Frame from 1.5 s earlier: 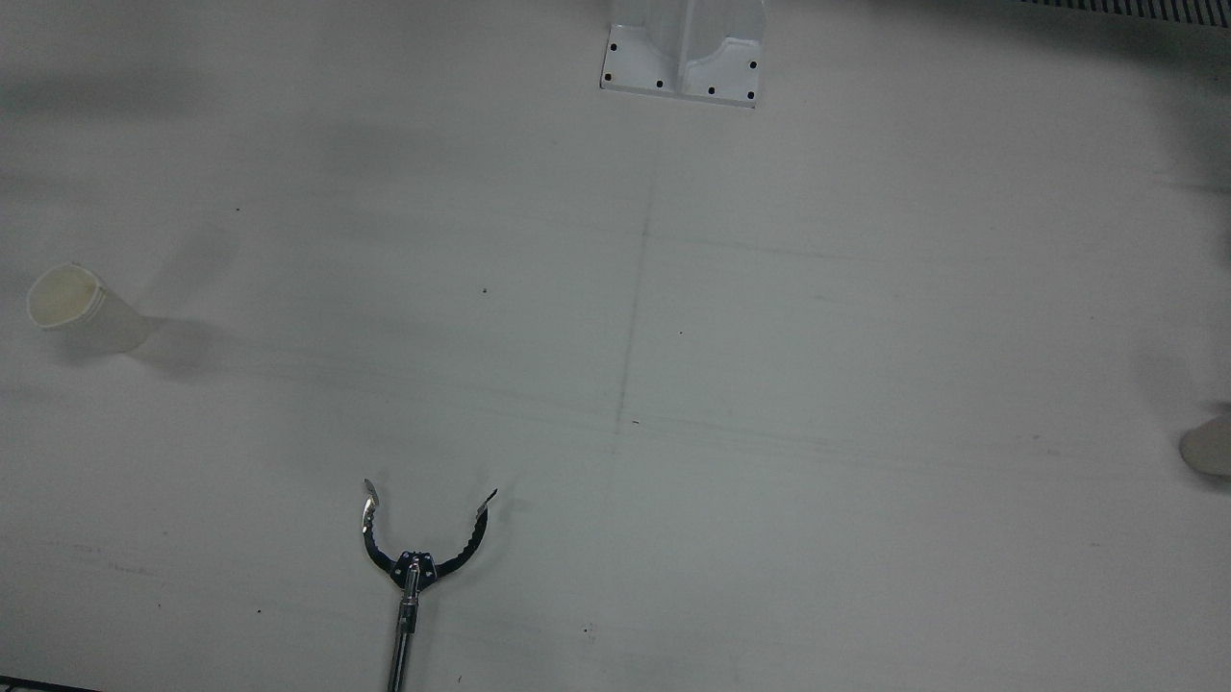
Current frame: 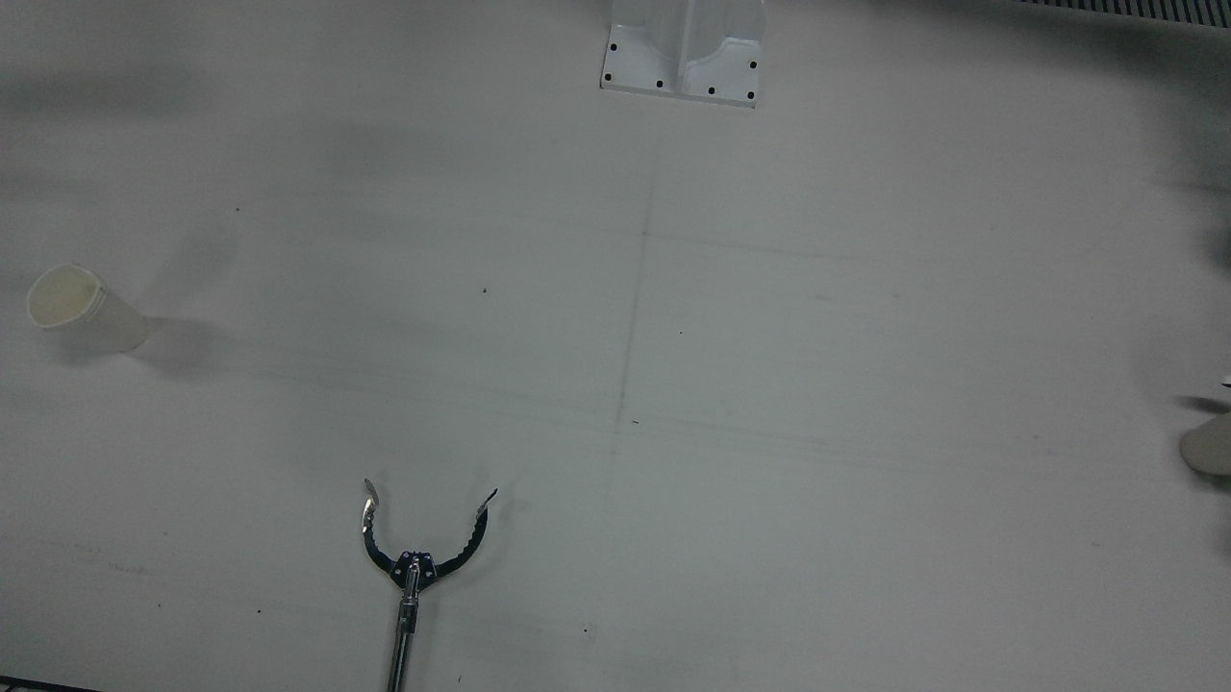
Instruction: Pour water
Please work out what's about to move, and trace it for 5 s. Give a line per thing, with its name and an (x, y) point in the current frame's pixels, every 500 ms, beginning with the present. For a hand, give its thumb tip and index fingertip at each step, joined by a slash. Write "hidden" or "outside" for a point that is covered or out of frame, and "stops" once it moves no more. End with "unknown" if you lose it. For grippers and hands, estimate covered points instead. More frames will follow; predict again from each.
left robot hand: outside outside outside outside outside outside outside (63, 242)/(9, 324) (86, 248)/(32, 330) (99, 257)/(46, 340) (112, 266)/(60, 349)

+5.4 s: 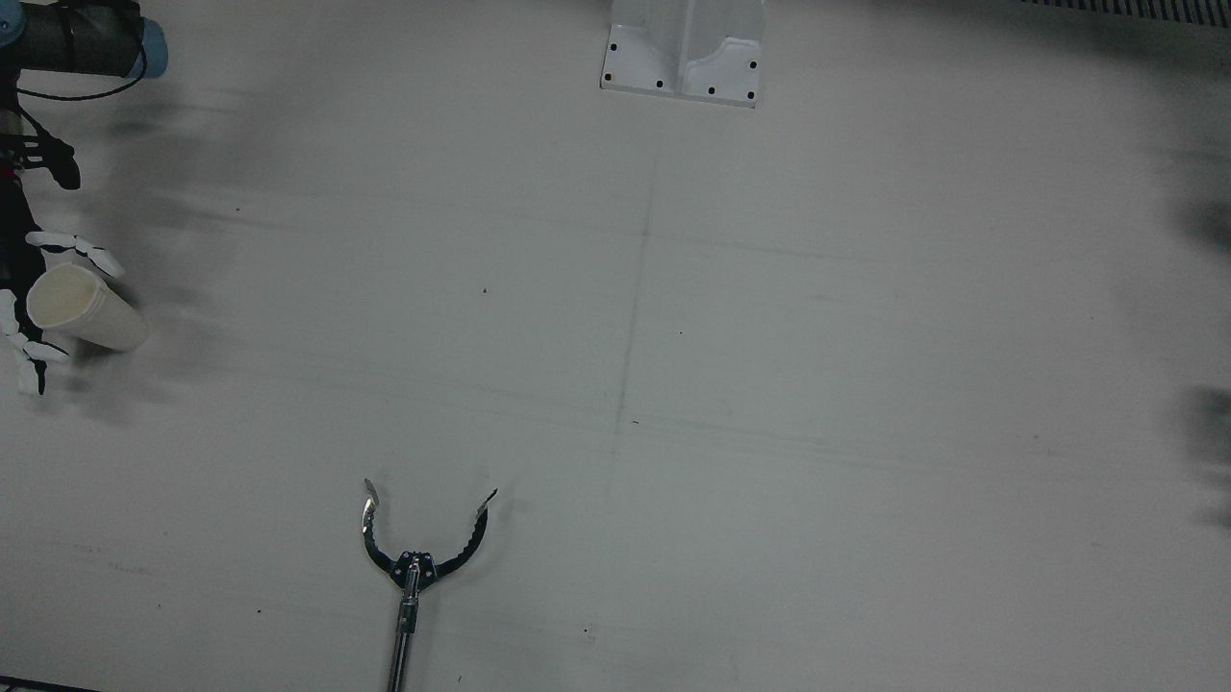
pale paper cup: (89, 311) (89, 325) (39, 275) hidden hidden hidden hidden (506, 202) (523, 223) hidden hidden
gray-beige cup: hidden hidden hidden (1223, 388) (985, 326) (726, 259) (655, 241) (624, 262) (717, 323) (898, 365) (1078, 407)
left robot hand: (121, 273)/(69, 356) (130, 309)/(93, 358) (84, 274)/(51, 321) outside outside outside outside (545, 172)/(544, 207) (556, 188)/(560, 229) outside outside
right robot hand: outside outside outside (1194, 359)/(1208, 386) (984, 294)/(956, 327) (755, 222)/(683, 264) (690, 203)/(612, 250) (660, 222)/(581, 271) (736, 282)/(674, 327) (886, 329)/(853, 371) (1035, 376)/(1031, 415)

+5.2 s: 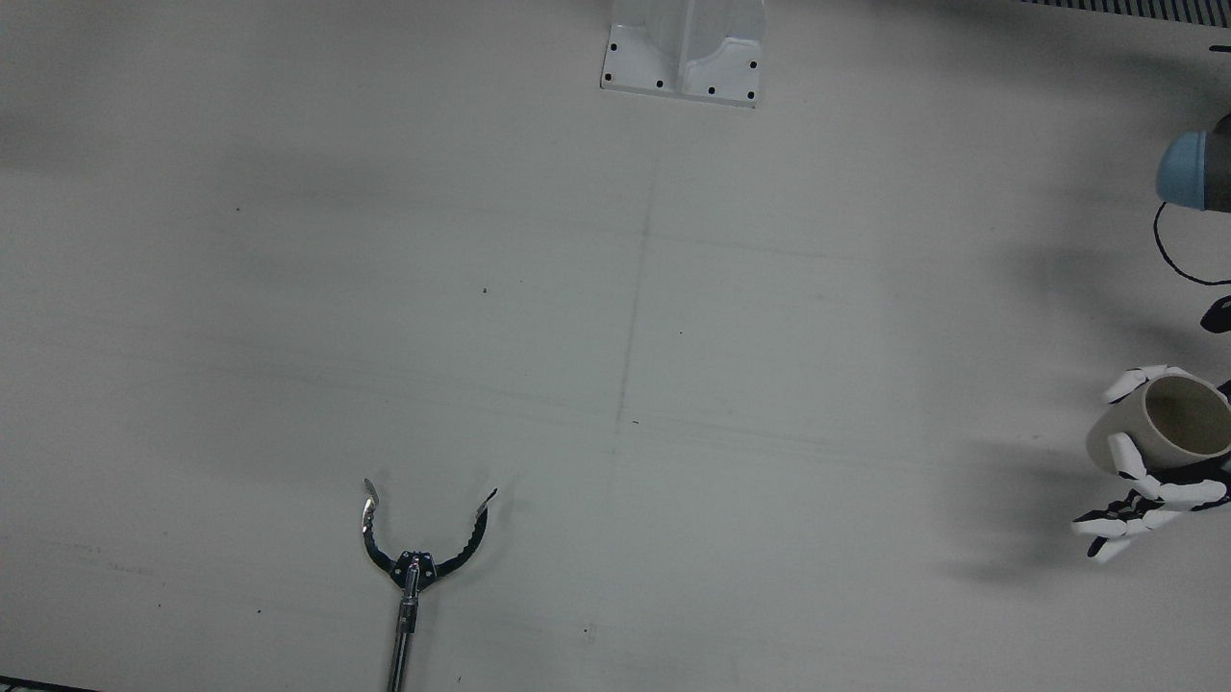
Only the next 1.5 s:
gray-beige cup: (1164, 427) (1184, 443) (1204, 458) (1218, 469)
right robot hand: (1106, 398)/(1116, 436) (1134, 414)/(1141, 458) (1162, 431)/(1167, 479) (1181, 442)/(1185, 494)

